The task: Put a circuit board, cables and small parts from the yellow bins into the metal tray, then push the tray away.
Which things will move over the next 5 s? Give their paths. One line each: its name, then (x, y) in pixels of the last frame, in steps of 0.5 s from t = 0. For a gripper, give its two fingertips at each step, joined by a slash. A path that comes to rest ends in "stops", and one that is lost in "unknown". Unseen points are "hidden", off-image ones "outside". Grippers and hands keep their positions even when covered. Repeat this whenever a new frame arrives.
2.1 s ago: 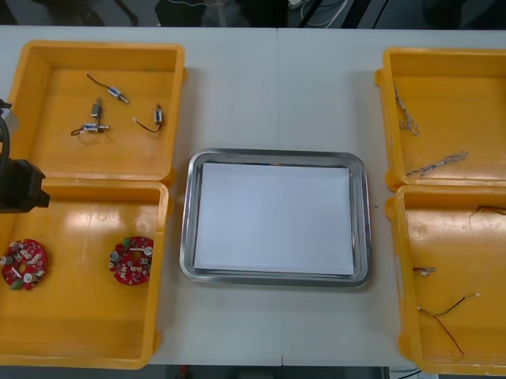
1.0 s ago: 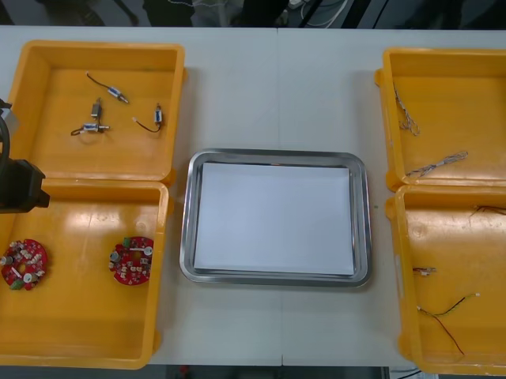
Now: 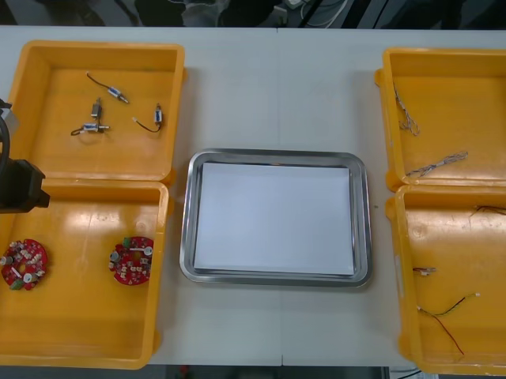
robot's left gripper: (45, 203)/(12, 204) (45, 203)/(12, 204) (45, 203)/(12, 204) (45, 203)/(12, 204) (43, 214)/(10, 216) (46, 224)/(14, 226) (48, 236)/(18, 239) (43, 252)/(14, 255) (43, 248)/(16, 253) (47, 260)/(21, 264) (51, 270)/(25, 275)
robot's right gripper: outside outside outside outside outside outside (490, 233)/outside (476, 268)/(504, 277) (467, 283)/(494, 296) (459, 288)/(485, 300) (459, 289)/(484, 300)

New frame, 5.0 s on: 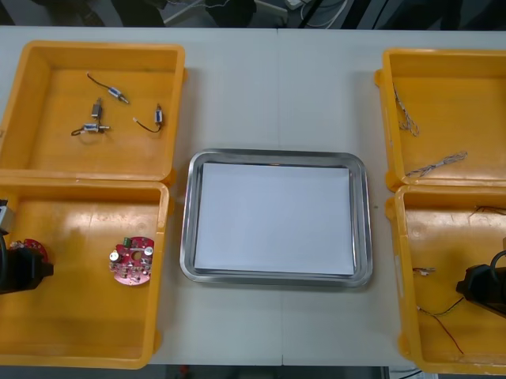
round red circuit board: (24, 265) (24, 265) (24, 265) (24, 265) (26, 264) (26, 265) (23, 271) (39, 253) (53, 259) (67, 265) (76, 269)
multicoloured wire harness: (433, 306) (434, 306) (440, 304) (453, 293) (465, 278) (478, 276) stops
robot's left gripper: (51, 269)/(25, 274) (51, 271)/(26, 275) (55, 274)/(30, 278) (52, 274)/(27, 278) (43, 275)/(33, 277) (42, 275)/(35, 276) (35, 285)/(27, 286) (50, 265)/(43, 265) (77, 268)/(70, 267) (86, 282)/(79, 281) (96, 281)/(70, 280)
robot's right gripper: (459, 289)/(485, 301) (468, 294)/(469, 294) (482, 292)/(482, 292) outside outside outside outside outside outside outside (504, 256)/outside

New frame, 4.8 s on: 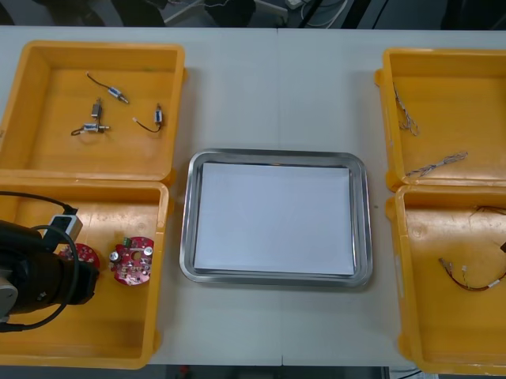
multicoloured wire harness: (482, 276) (482, 276) (482, 276) (482, 276) (482, 276) (486, 277) (496, 272) (501, 259) (491, 249) (466, 228) (441, 208)
robot's left gripper: (92, 283)/(74, 281) (98, 273)/(72, 274) (74, 257)/(46, 259) (48, 256)/(22, 246) (52, 274)/(29, 262) (58, 290)/(39, 271) (78, 299)/(62, 281) (80, 298)/(64, 280) (80, 298)/(64, 281) (78, 296)/(71, 287) (77, 292)/(75, 290)
robot's right gripper: (504, 250)/outside (498, 262)/outside (483, 269)/(503, 291) (478, 272)/(496, 294) (484, 282)/(489, 288) (487, 286)/(487, 287) outside outside outside (481, 206)/(482, 206) (452, 200)/(453, 200)

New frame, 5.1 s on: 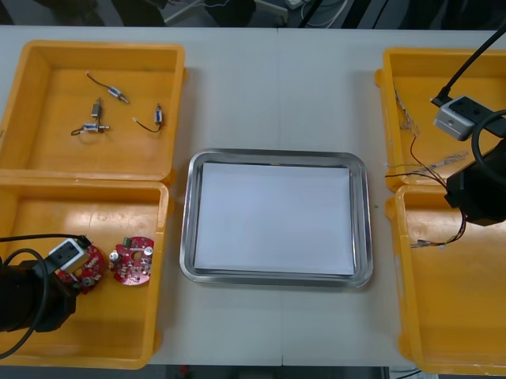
round red circuit board: (80, 269) (48, 250) (54, 229) (97, 221) (147, 216) (177, 212) hidden hidden hidden hidden hidden
multicoloured wire harness: (436, 204) (433, 206) (432, 206) (432, 205) (431, 205) (431, 205) (432, 204) (433, 204) (434, 203) (434, 203) (423, 204)
robot's left gripper: (76, 292)/(74, 289) (37, 272)/(35, 269) (47, 257)/(44, 255) (88, 243)/(85, 241) (149, 237)/(145, 235) (191, 240)/(187, 238) (217, 253)/(214, 251) (230, 261)/(227, 260) (230, 260)/(227, 258) (241, 264)/(217, 254) (242, 249)/(216, 242)

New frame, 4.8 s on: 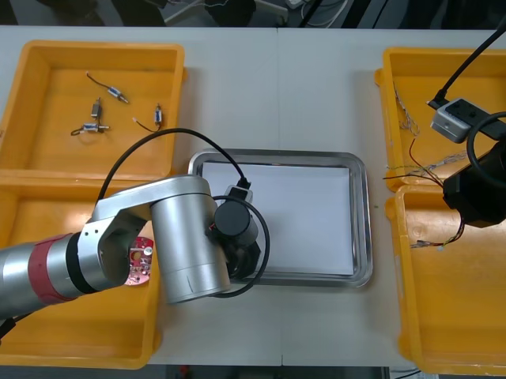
multicoloured wire harness: (434, 203) (407, 205) (352, 208) (319, 225) (312, 233) (310, 236) stops
robot's left gripper: (245, 258)/(220, 250) (220, 227)/(193, 223) (168, 183)/(138, 184) (121, 154)/(91, 161) (90, 142)/(59, 148) (82, 128)/(53, 136) (82, 123)/(58, 137) (80, 115)/(63, 135) (81, 107)/(68, 127) (88, 104)/(74, 125) (95, 111)/(82, 130)
robot's right gripper: (447, 201)/(448, 201) (420, 202)/(420, 201) (364, 207)/(365, 206) (331, 222)/(331, 222) (322, 224)/(322, 223) (324, 236)/(324, 235) (321, 245)/(324, 223) (319, 245)/(323, 220) (338, 237)/(343, 210) (361, 177)/(376, 154) (425, 140)/(449, 123)

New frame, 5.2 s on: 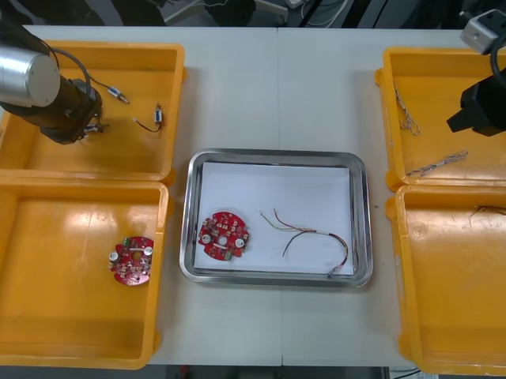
small metal solenoid with wire: (90, 128) (90, 128) hidden hidden hidden hidden hidden (72, 132) (74, 137) stops
bundled grey cable: (437, 164) (437, 164) (437, 164) (437, 164) (437, 164) (438, 164) (440, 165) (441, 166) (443, 160) (454, 151) (462, 144)
robot's left gripper: (98, 114)/(85, 134) (106, 123)/(92, 141) (101, 130)/(97, 135) (101, 130)/(97, 134) (92, 127)/(89, 132) (91, 126)/(87, 131) (83, 125)/(79, 130) (75, 129)/(71, 133) (84, 121)/(66, 137) (81, 119)/(63, 135) (78, 124)/(60, 141)
robot's right gripper: (450, 127)/(476, 114) (497, 115)/outside (504, 130)/outside (491, 112)/outside (466, 130)/(492, 137) (450, 145)/(473, 154) (449, 155)/(462, 162) (456, 158)/(457, 158) (457, 146)/(457, 146) (474, 125)/(474, 125) (482, 116)/(482, 116)

